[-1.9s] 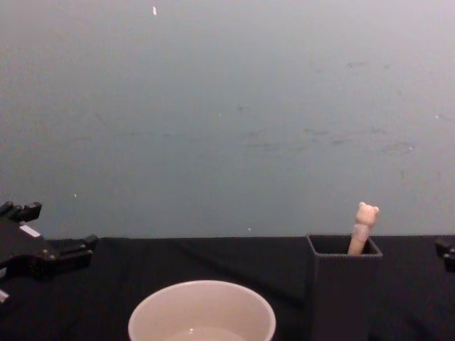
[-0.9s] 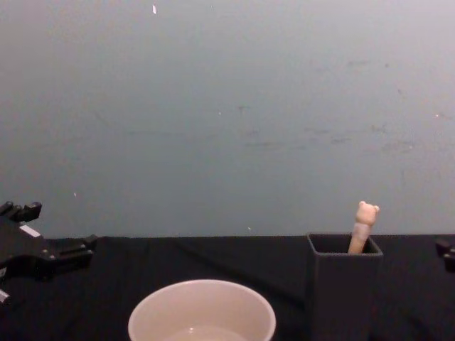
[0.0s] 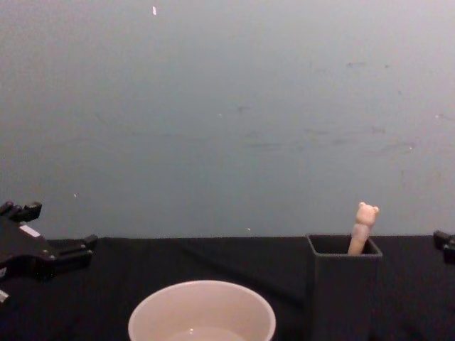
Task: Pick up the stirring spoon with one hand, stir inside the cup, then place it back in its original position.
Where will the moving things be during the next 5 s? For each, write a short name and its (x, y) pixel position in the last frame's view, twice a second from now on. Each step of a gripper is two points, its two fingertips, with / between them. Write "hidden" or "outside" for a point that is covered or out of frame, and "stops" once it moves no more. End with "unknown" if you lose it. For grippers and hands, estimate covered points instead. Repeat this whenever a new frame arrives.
spoon with bear handle: (350, 271) (350, 271) (350, 271) (350, 271) (350, 271) (350, 271) (351, 271) (350, 264) (347, 229) (344, 172) (301, 163)
robot's right gripper: (443, 240)/outside (418, 216)/outside (372, 231)/(411, 221) (336, 226)/(376, 215) (331, 225)/(370, 213) (336, 222)/(365, 214) (348, 220)/(358, 217) (349, 219)/(358, 217) (345, 175)/(354, 171) (348, 113)/(357, 108) (307, 89)/(317, 85)

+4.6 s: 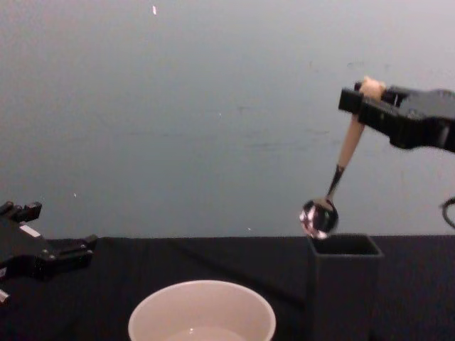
spoon with bear handle: (343, 160) (291, 163) (244, 229) (223, 258) (211, 271) (204, 282) (198, 293) (202, 272) (225, 271) (237, 274) (220, 298)
robot's right gripper: (347, 98)/(357, 94) (294, 98)/(304, 93) (239, 167)/(249, 159) (215, 203)/(225, 194) (205, 213)/(215, 203) (231, 222)/(240, 211) (195, 241)/(205, 229) (189, 217)/(200, 208) (211, 216)/(221, 207) (223, 216)/(233, 208) (206, 238)/(216, 227)

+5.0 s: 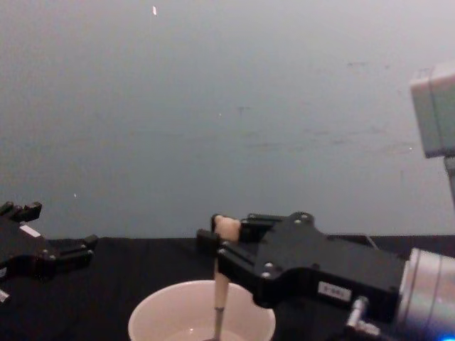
spoon with bear handle: (220, 298) (192, 280) (220, 271) (228, 291) (230, 292) (228, 280) (226, 268) (229, 297) (220, 289) (208, 272) (220, 265)
robot's right gripper: (206, 238)/(216, 227) (177, 223)/(188, 213) (206, 215)/(216, 206) (224, 226)/(234, 216) (189, 242)/(200, 231) (188, 218)/(199, 209) (212, 211)/(223, 202) (223, 234)/(233, 224) (177, 244)/(189, 233) (186, 212)/(197, 204) (205, 211)/(217, 202)

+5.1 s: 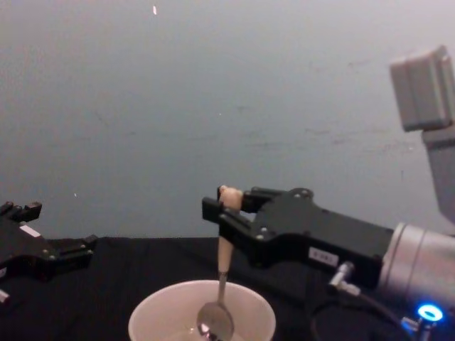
spoon with bear handle: (223, 264) (266, 176) (341, 119) (368, 163) (358, 200) (351, 239) (348, 261) (348, 264) (348, 270) stops
robot's right gripper: (210, 206)/(221, 198) (261, 113)/(271, 107) (344, 53)/(355, 48) (366, 99)/(376, 94) (353, 142)/(363, 138) (345, 182)/(356, 179) (341, 207)/(352, 204) (341, 212)/(352, 209) (336, 212)/(354, 206) (323, 215)/(364, 201) (324, 196)/(373, 181)

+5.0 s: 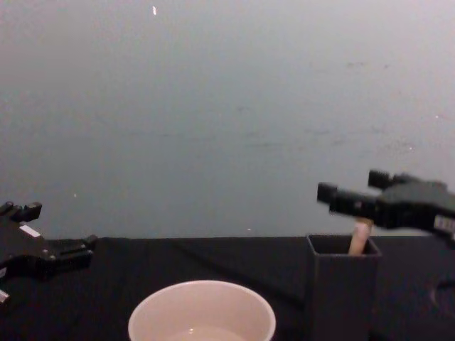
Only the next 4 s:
robot's right gripper: (324, 196)/(373, 181) (391, 151)/(447, 143) (384, 240)/(438, 227) (383, 246)/(436, 232) stops

